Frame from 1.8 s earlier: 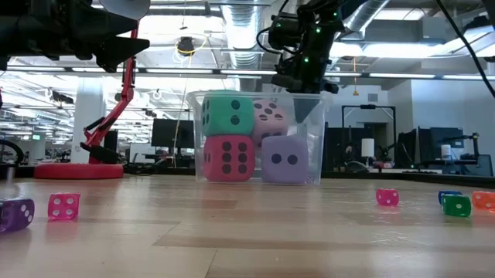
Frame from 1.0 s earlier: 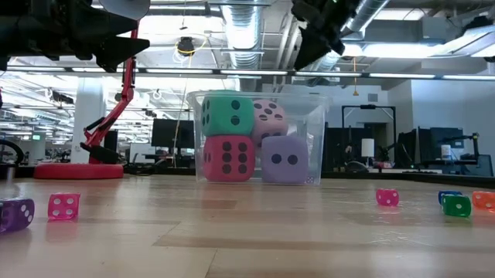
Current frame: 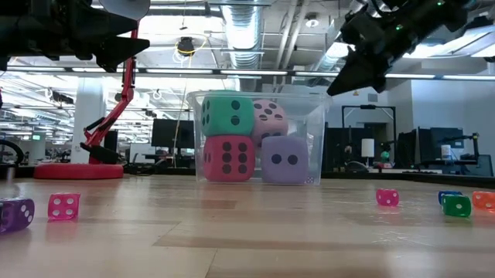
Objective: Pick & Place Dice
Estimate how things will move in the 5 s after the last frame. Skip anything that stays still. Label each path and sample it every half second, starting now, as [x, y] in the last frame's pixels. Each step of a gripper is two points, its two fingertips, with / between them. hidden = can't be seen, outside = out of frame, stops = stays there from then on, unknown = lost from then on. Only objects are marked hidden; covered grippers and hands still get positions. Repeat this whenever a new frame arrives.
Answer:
robot's right gripper: [327, 94]/[327, 94] [325, 87]/[325, 87] [330, 93]/[330, 93] [331, 95]/[332, 95] [334, 98]/[334, 98] [334, 97]/[335, 98] [334, 97]/[334, 98] [334, 97]/[334, 98] [334, 97]/[334, 98] [333, 96]/[333, 96] [330, 82]/[330, 82]

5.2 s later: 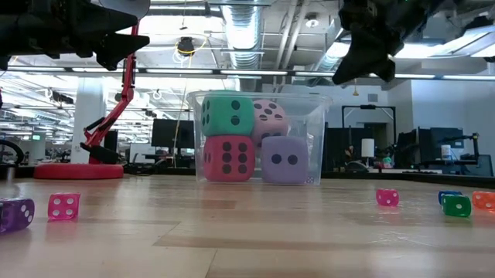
robot's left gripper: [149, 37]/[137, 19] [149, 37]/[137, 19] [149, 39]/[137, 21] [150, 45]/[137, 28] [141, 42]/[128, 25] [137, 52]/[123, 38] [137, 53]/[123, 38] [140, 59]/[126, 46] stops
robot's right gripper: [333, 83]/[333, 83] [357, 83]/[357, 83] [391, 74]/[391, 74] [388, 73]/[388, 73] [389, 74]/[389, 74] [389, 74]/[389, 74] [382, 78]/[382, 78] [385, 98]/[385, 98] [387, 110]/[387, 110] [388, 110]/[388, 110] [441, 141]/[441, 141]

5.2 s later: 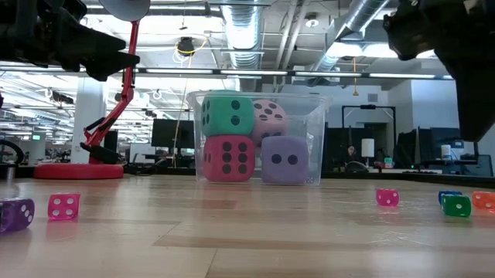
robot's right gripper: [465, 142]/[465, 142] [479, 143]/[481, 145] [476, 141]/[479, 146] [477, 172]/[483, 174] [475, 179]/[480, 182] [471, 187]/[476, 188] [493, 212]/outside [480, 209]/[486, 208] [466, 208]/[472, 206] [476, 210]/[481, 208] [485, 212]/[487, 210]

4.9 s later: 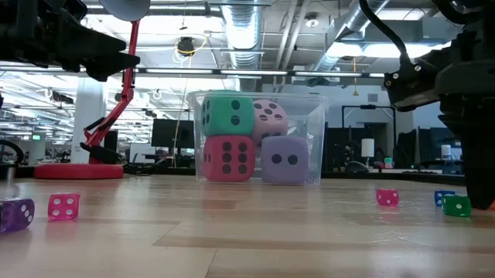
small orange die: [486, 201] [486, 201] [428, 161] [370, 121] [315, 86] [311, 99] stops
robot's left gripper: [140, 60]/[127, 47] [140, 60]/[127, 47] [140, 60]/[127, 47] [140, 60]/[126, 47] [141, 61]/[127, 48] [143, 65]/[129, 53] [143, 68]/[130, 57] [143, 68]/[130, 57] [143, 67]/[130, 55] [144, 57]/[131, 43] [145, 55]/[132, 41]
robot's right gripper: [487, 212]/[489, 210] [485, 211]/[486, 210] [461, 152]/[462, 153] [358, 87]/[361, 89] [310, 86]/[313, 88] [306, 106]/[309, 107] [296, 99]/[307, 102] [296, 99]/[307, 103] [294, 98]/[305, 102] [289, 88]/[306, 95] [289, 88]/[308, 96]

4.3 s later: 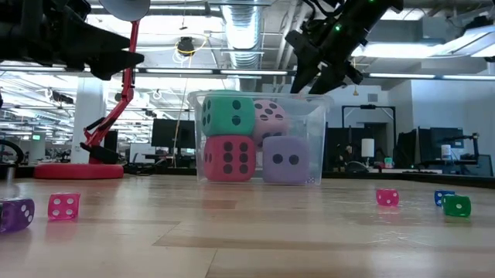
small orange die: [305, 99] [307, 100] [309, 101] [311, 101] [310, 103] [310, 107] [314, 110] [317, 110] [313, 103] [317, 105] [322, 108]
robot's right gripper: [292, 95]/[306, 100] [289, 87]/[307, 95] [298, 96]/[317, 103] [308, 104]/[327, 108] [305, 104]/[325, 109] [304, 109]/[323, 114] [308, 111]/[327, 115] [312, 114]/[331, 117] [308, 104]/[326, 108] [309, 107]/[328, 111] [310, 107]/[329, 112]

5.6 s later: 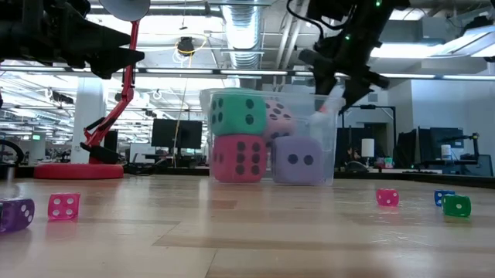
robot's left gripper: [145, 55]/[132, 40] [145, 55]/[132, 41] [145, 55]/[132, 41] [145, 55]/[132, 41] [145, 55]/[132, 41] [145, 53]/[132, 38] [145, 52]/[132, 37] [145, 49]/[132, 34] [145, 45]/[133, 29] stops
robot's right gripper: [316, 111]/[336, 115] [314, 110]/[333, 115] [309, 108]/[328, 113] [310, 102]/[327, 107] [323, 65]/[337, 76] [330, 54]/[340, 71] [318, 84]/[330, 97] [302, 70]/[315, 88] [295, 64]/[310, 85] [267, 34]/[283, 63] [275, 21]/[296, 56]

